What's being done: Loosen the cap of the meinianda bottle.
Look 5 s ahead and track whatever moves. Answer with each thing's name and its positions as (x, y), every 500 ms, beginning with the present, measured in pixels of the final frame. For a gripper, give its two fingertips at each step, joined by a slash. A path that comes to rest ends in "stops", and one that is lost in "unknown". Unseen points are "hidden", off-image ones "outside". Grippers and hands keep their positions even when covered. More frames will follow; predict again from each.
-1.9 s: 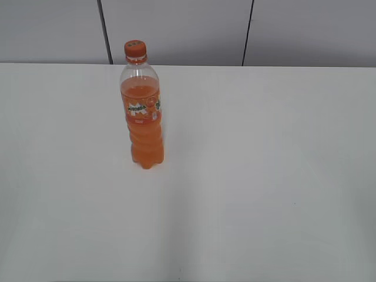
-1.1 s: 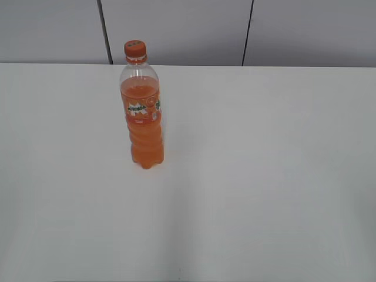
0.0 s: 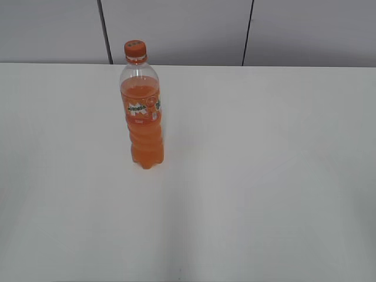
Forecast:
orange Mirinda soda bottle: (143, 112) (143, 112) (143, 112) (143, 112) (143, 112) (143, 112) (143, 112) (143, 112) (143, 112) (145, 114) (152, 124)
orange bottle cap: (135, 49) (135, 49) (135, 49) (135, 49) (135, 49) (135, 49) (135, 49) (135, 49) (135, 49) (138, 52) (147, 62)
robot's left gripper: outside outside outside outside (14, 57)/(40, 68) (62, 89)/(84, 106) (95, 110)/(113, 131) (129, 117)/(144, 139) (140, 116)/(155, 133) (146, 123)/(156, 136) (155, 133)/(162, 150)

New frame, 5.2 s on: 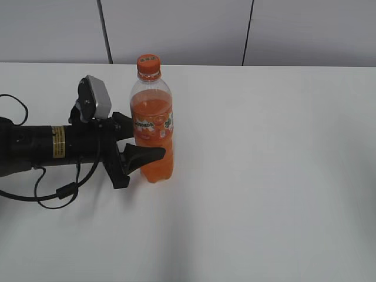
robot's right gripper: outside outside (305, 17)/(327, 7) (184, 12)/(208, 2) (140, 46)/(165, 35) (137, 55)/(161, 44) (143, 67)/(160, 59) (152, 72)/(154, 57) (157, 71)/(147, 55) (154, 66)/(138, 53) (156, 65)/(137, 57)

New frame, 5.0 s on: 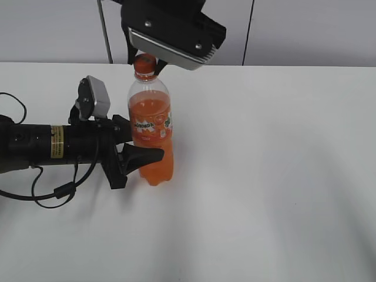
robot's right gripper: (156, 65)/(137, 57) (158, 64)/(138, 58) (158, 63)/(138, 58) (165, 66)/(131, 49) (166, 8)/outside outside (145, 46)/(179, 41) (138, 63)/(170, 56) (139, 68)/(167, 61) (144, 71)/(158, 62) (159, 71)/(154, 54)

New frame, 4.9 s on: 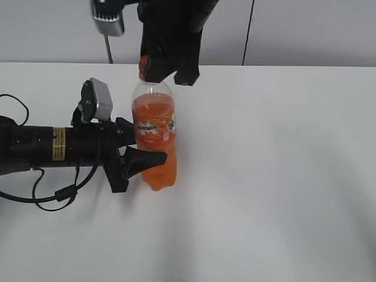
orange bottle cap: (150, 66) hidden hidden hidden (351, 59) (318, 121) (306, 135) (304, 140) (301, 143) stops
robot's left gripper: (158, 141)/(164, 156) (158, 141)/(164, 157) (158, 141)/(164, 157) (158, 141)/(164, 157) (158, 141)/(164, 157) (158, 141)/(164, 156) (158, 141)/(164, 156) (158, 141)/(164, 156) (158, 141)/(164, 156) (157, 139)/(166, 162) (132, 142)/(137, 166)
robot's right gripper: (160, 74)/(156, 57) (162, 73)/(155, 56) outside outside (344, 67)/(360, 66) (308, 125)/(321, 125) (300, 133)/(312, 133) (298, 139)/(310, 140) (291, 144)/(317, 144) (276, 133)/(303, 130) (275, 111)/(303, 106)

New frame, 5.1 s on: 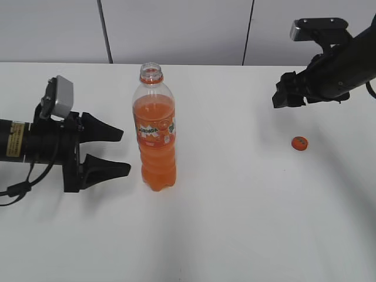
robot's left gripper: (124, 140)/(129, 165) (73, 85)/(85, 111) outside/(9, 7) outside outside outside outside outside stops
robot's right gripper: (277, 105)/(305, 100) (293, 60)/(324, 52) (318, 12)/outside (354, 4)/outside (373, 47)/outside outside outside outside outside outside outside

